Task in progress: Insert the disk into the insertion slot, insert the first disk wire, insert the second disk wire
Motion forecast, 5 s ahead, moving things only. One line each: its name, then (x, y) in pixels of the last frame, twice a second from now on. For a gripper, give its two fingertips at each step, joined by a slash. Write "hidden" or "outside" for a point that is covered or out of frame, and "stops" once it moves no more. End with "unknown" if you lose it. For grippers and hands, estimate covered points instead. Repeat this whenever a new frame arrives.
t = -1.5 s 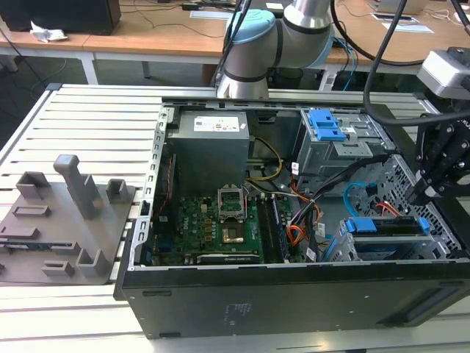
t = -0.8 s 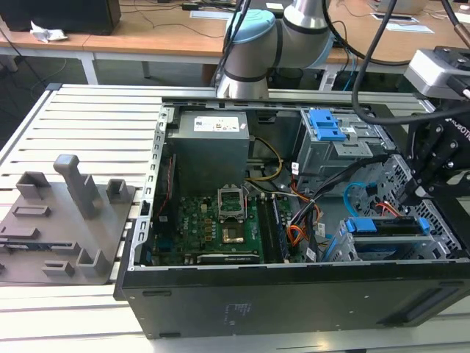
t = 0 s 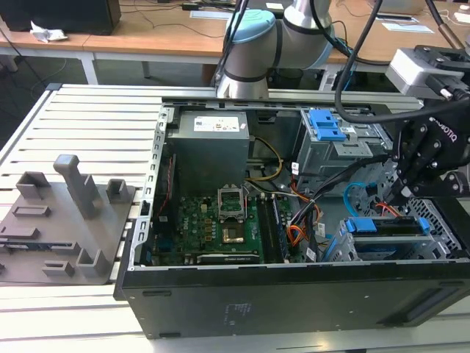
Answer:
gripper: (391, 201)/(391, 201) (390, 201)/(390, 201) (390, 201)/(390, 201) (388, 197)/(392, 205) (384, 191)/(391, 203) (379, 180)/(386, 192) (379, 181)/(387, 192) (365, 180)/(374, 192) (362, 186)/(370, 197) (365, 190)/(367, 193) (370, 201)/(373, 204)

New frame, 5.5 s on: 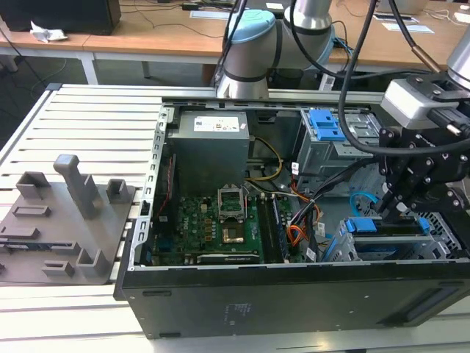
gripper: (382, 210)/(385, 214) (386, 215)/(389, 218) (386, 215)/(389, 219) (386, 215)/(388, 218) (387, 214)/(389, 218) (386, 214)/(388, 217) (385, 215)/(387, 219) (385, 217)/(387, 221) (384, 216)/(387, 222) (390, 203)/(394, 212) (398, 197)/(398, 197)

